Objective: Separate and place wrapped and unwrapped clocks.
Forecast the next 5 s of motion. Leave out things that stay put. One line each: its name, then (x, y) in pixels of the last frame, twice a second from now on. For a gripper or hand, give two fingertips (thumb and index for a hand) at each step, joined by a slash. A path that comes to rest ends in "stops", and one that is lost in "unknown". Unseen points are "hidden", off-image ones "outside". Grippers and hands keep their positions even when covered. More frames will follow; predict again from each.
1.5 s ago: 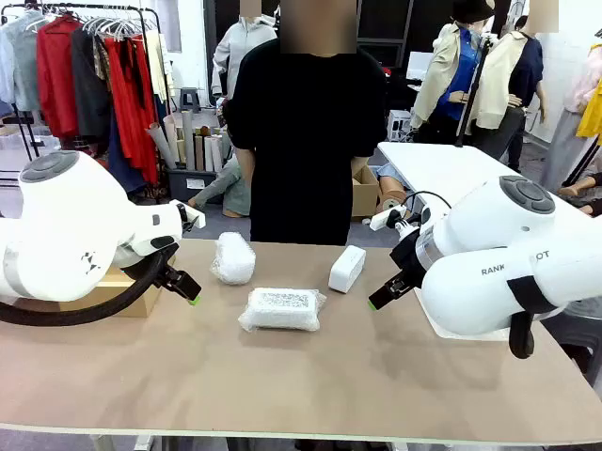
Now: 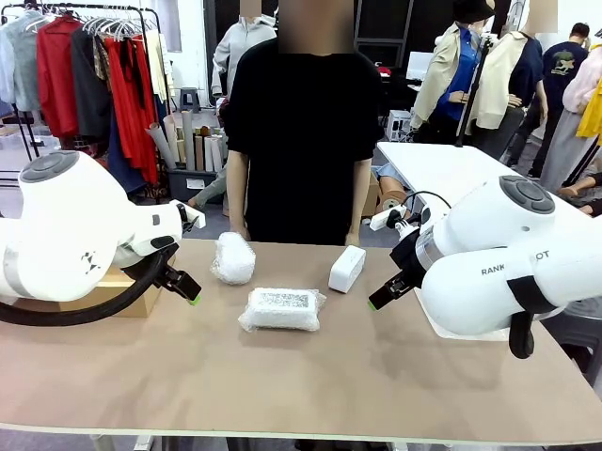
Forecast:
robot's left gripper: (195, 300)/(164, 283) (195, 300)/(164, 283) (195, 308)/(164, 291) (198, 305)/(168, 289) (187, 264)/(165, 250) (178, 240)/(166, 225) (179, 240)/(170, 223) (178, 237)/(171, 219) (169, 220)/(168, 201) (164, 213)/(163, 193) (163, 209)/(163, 188)
robot's right gripper: (403, 287)/(373, 306) (403, 287)/(373, 306) (399, 297)/(370, 316) (397, 298)/(369, 317) (399, 266)/(381, 283) (410, 245)/(403, 264) (415, 232)/(412, 251) (416, 230)/(415, 250) (432, 206)/(440, 228) (450, 191)/(460, 214) (457, 184)/(467, 207)

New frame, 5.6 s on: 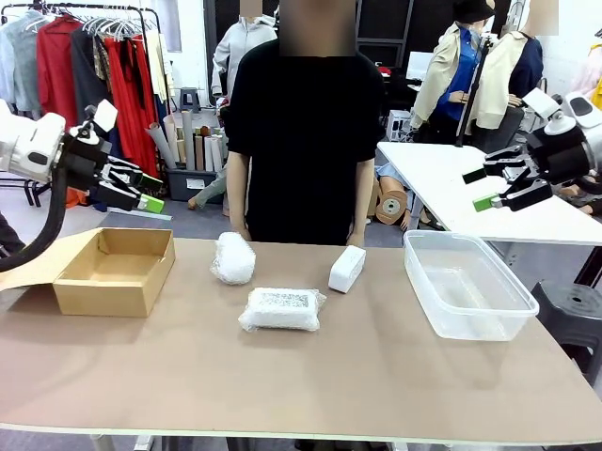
hand on the left: (250, 240)/(245, 253) (247, 240)/(243, 253) (246, 240)/(242, 253) (244, 238)/(238, 252) (240, 238)/(234, 252) (236, 240)/(230, 253) (231, 241)/(226, 255) (237, 240)/(231, 254) (242, 239)/(237, 253) (247, 239)/(242, 252) (248, 239)/(244, 252)
hand on the right: (348, 246)/(353, 259) (356, 247)/(362, 257) (365, 186)/(379, 200) (358, 185)/(366, 193) (352, 187)/(356, 195) (348, 193)/(353, 212) (343, 200)/(349, 228) (345, 200)/(350, 228) stops
robot's left gripper: (161, 207)/(161, 186) (160, 205)/(161, 184) (160, 199)/(160, 178) (160, 189)/(161, 166) stops
robot's right gripper: (464, 182)/(474, 205) (465, 180)/(476, 204) (465, 176)/(476, 200) (471, 179)/(483, 200) stops

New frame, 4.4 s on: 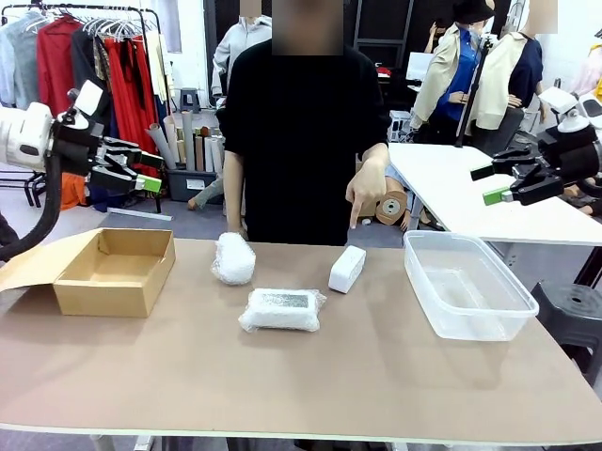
robot's right gripper: (472, 178)/(484, 198) (472, 178)/(484, 198) (472, 178)/(484, 198) (471, 177)/(483, 198) (455, 164)/(458, 182) (456, 168)/(452, 187) (454, 173)/(450, 194) (436, 178)/(425, 196) (406, 209)/(374, 223) (396, 232)/(359, 236) (393, 234)/(356, 237)

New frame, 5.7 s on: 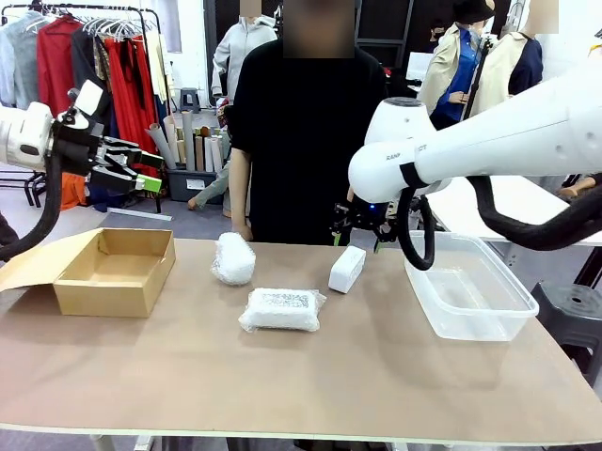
white unwrapped digital clock: (347, 269) (347, 269) (347, 269) (347, 269) (346, 270) (346, 269) (351, 241) (355, 207) (353, 166) (349, 140) (350, 137)
hand on the right: (349, 199)/(354, 226) outside outside outside outside outside outside outside (352, 245)/(356, 257) stops
robot's right gripper: (376, 252)/(340, 244) (371, 254)/(337, 245) (370, 264)/(338, 254) (371, 271)/(341, 260) (360, 273)/(343, 265) (359, 271)/(343, 264) (363, 252)/(344, 248) (366, 204)/(346, 202) (366, 162)/(345, 161) (360, 134)/(339, 133) (361, 132)/(340, 131)

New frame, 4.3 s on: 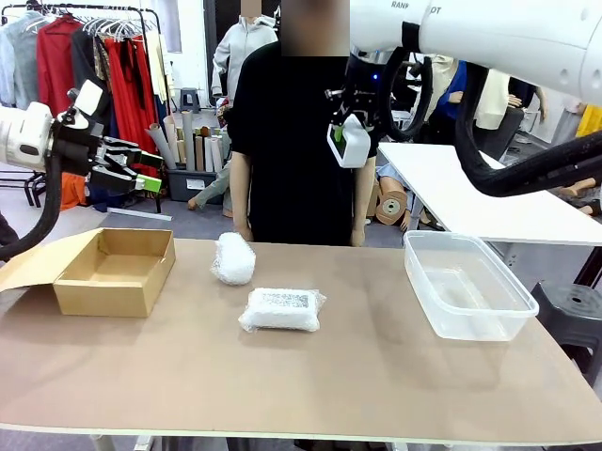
robot's right gripper: (361, 142)/(340, 141) (361, 130)/(340, 129) (361, 133)/(340, 131) stops

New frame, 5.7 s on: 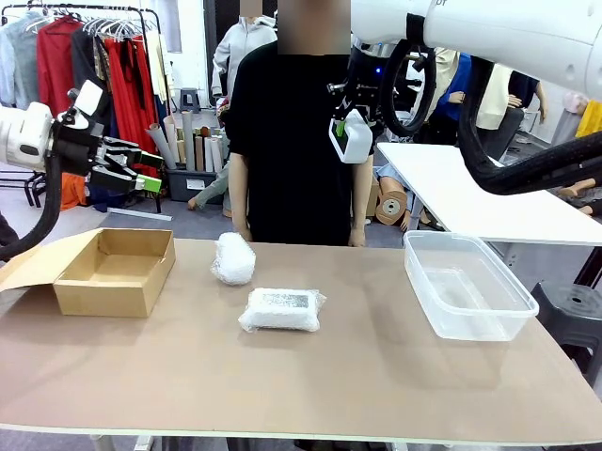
white unwrapped digital clock: (351, 137) (351, 137) (351, 138) (377, 139) (428, 154) (468, 174) (478, 180) (479, 183) (489, 204) (491, 247) (476, 271)
robot's right gripper: (362, 136)/(341, 134) (362, 136)/(341, 134) (362, 136)/(341, 134) (386, 138)/(364, 138) (441, 147)/(418, 148) (486, 173)/(462, 173) (489, 177)/(465, 178) (488, 177)/(464, 178) (502, 200)/(479, 200) (506, 250)/(483, 249) (481, 269)/(460, 265)

